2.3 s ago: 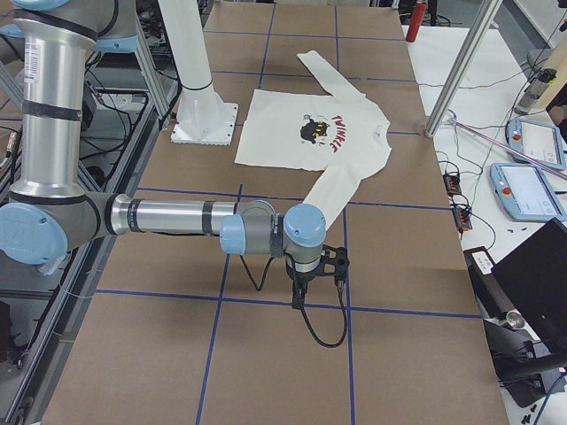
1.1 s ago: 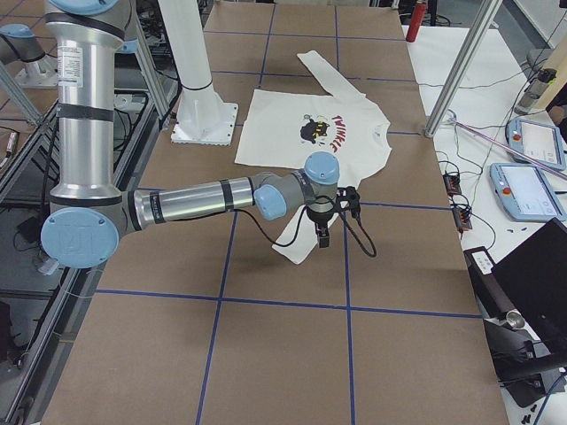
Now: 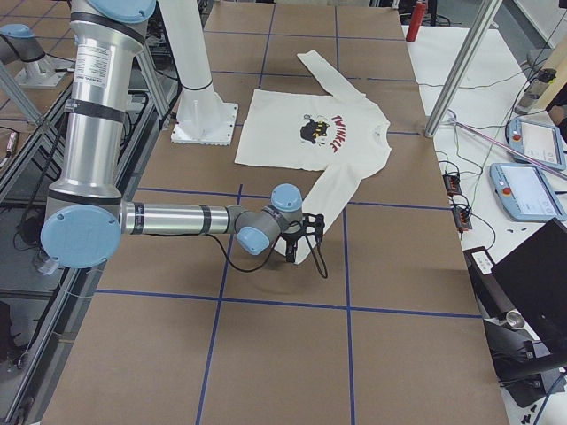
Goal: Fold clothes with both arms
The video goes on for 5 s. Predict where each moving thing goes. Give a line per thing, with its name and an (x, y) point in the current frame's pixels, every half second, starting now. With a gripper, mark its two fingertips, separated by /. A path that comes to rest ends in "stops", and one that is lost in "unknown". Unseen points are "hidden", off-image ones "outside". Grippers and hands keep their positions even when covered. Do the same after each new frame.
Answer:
cream long-sleeve shirt: (319, 140) (319, 140) (319, 140) (319, 140) (319, 138) (320, 137) (320, 131) (320, 127) stops
robot's right gripper: (295, 235)/(293, 258) (294, 240)/(292, 263) (293, 242)/(291, 262) (292, 247)/(291, 256) (294, 240)/(294, 241) (313, 195)/(312, 195) (354, 128)/(354, 129) (367, 82)/(367, 82) (349, 87)/(349, 88) (352, 73)/(352, 81) (354, 71)/(353, 88)

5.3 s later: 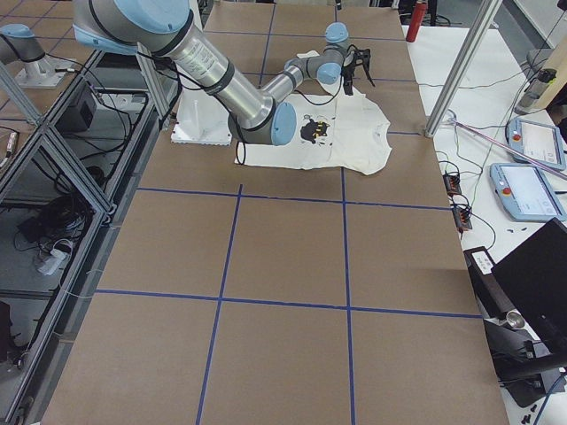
robot's left gripper: (338, 3)/(338, 10) (323, 30)/(327, 36) (311, 44)/(316, 51) (308, 48)/(312, 55) (306, 49)/(311, 57) (307, 52)/(310, 57) (307, 53)/(310, 57) (307, 53)/(310, 57) (308, 55)/(309, 55) (312, 52)/(312, 52) (328, 60)/(328, 60)
robot's right gripper: (351, 78)/(350, 95) (347, 108)/(348, 125) (342, 134)/(345, 152) (341, 137)/(344, 155) (341, 136)/(344, 155) (341, 135)/(344, 153) (341, 134)/(344, 153) (341, 134)/(344, 152) (341, 134)/(344, 152) (335, 144)/(337, 163) (321, 169)/(321, 188)

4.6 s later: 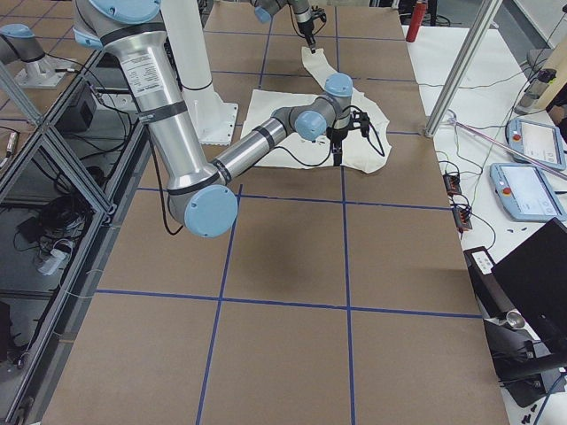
robot's left gripper: (313, 53)/(313, 53) (330, 60)/(330, 60) (348, 68)/(348, 68) (358, 93)/(358, 93) (348, 130)/(350, 131) (344, 129)/(349, 136) (336, 109)/(337, 119) (318, 69)/(315, 79) (314, 57)/(309, 66) stops
robot's right gripper: (334, 146)/(336, 165) (319, 172)/(318, 192) (312, 179)/(311, 199) (313, 177)/(312, 197) (314, 176)/(313, 195) (315, 167)/(314, 187) (302, 147)/(298, 165) (268, 148)/(262, 164) (249, 151)/(242, 166) (244, 151)/(237, 167) (241, 158)/(238, 163)

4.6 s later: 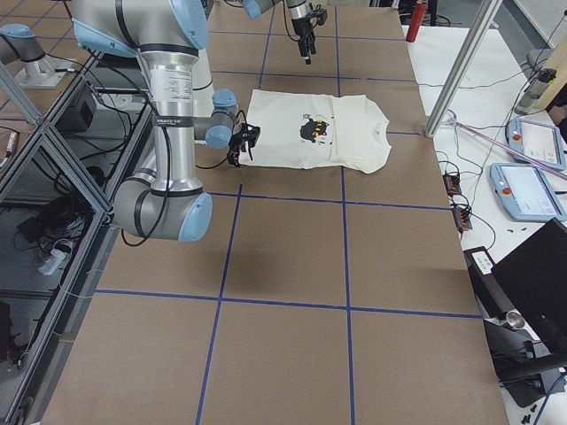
robot's left gripper: (314, 55)/(309, 64) (313, 54)/(308, 64) (311, 56)/(307, 65) (288, 69)/(290, 77) (265, 82)/(267, 91) (258, 87)/(260, 96) (256, 88)/(258, 95) (255, 89)/(257, 95) (256, 91)/(256, 92) (254, 83)/(254, 83) (247, 73)/(247, 73)
robot's right gripper: (244, 152)/(237, 167) (240, 159)/(239, 162) (241, 156)/(241, 156) (246, 144)/(245, 145) (249, 140)/(249, 141) (250, 139)/(250, 140) (250, 139)/(250, 139) (251, 138)/(251, 139) (252, 138)/(252, 139) (251, 140)/(251, 140) (235, 141)/(235, 141)

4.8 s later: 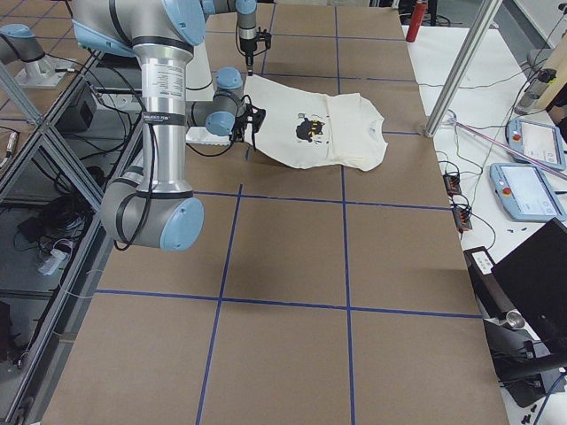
cream long-sleeve shirt: (314, 127) (299, 126) (285, 125) (294, 127) (302, 128) (308, 130) (312, 131) (314, 131) stops
robot's left gripper: (250, 76)/(250, 76) (236, 65)/(236, 65) (229, 60)/(229, 60) (251, 61)/(251, 61) (276, 65)/(276, 65) (298, 62)/(298, 63) (315, 73)/(315, 73) (325, 80)/(325, 80) (334, 89)/(334, 90) stops
robot's right gripper: (242, 141)/(241, 141) (216, 137)/(216, 137) (213, 133)/(213, 133) (250, 132)/(250, 133) (286, 141)/(286, 142) (305, 144)/(305, 144) (326, 153)/(326, 153) (338, 155)/(338, 156) (345, 156)/(345, 156) (348, 160)/(348, 160) (350, 158)/(349, 162)

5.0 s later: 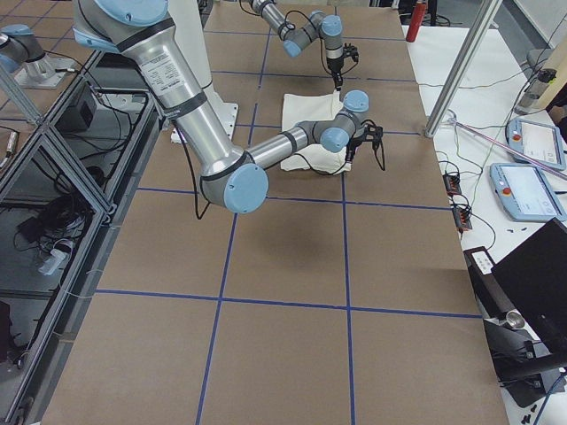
cream long-sleeve shirt: (317, 133) (317, 133) (318, 133) (318, 133) (316, 134) (304, 140) (283, 150) (277, 152) stops
robot's left gripper: (337, 88)/(338, 90) (334, 75)/(338, 85) (330, 68)/(333, 77) (329, 67)/(333, 77) (329, 67)/(333, 77) (329, 68)/(333, 77) (325, 70)/(329, 79) (315, 77)/(318, 86) (286, 93)/(291, 102) (274, 101)/(279, 109) (270, 104)/(275, 112)
robot's right gripper: (350, 158)/(349, 162) (330, 153)/(326, 170) (295, 157)/(291, 175) (286, 159)/(282, 175) (284, 166)/(284, 168) (262, 168)/(262, 168) (219, 167)/(219, 168) (235, 149)/(231, 163) (272, 129)/(266, 150) (279, 124)/(273, 144) (280, 123)/(273, 144)

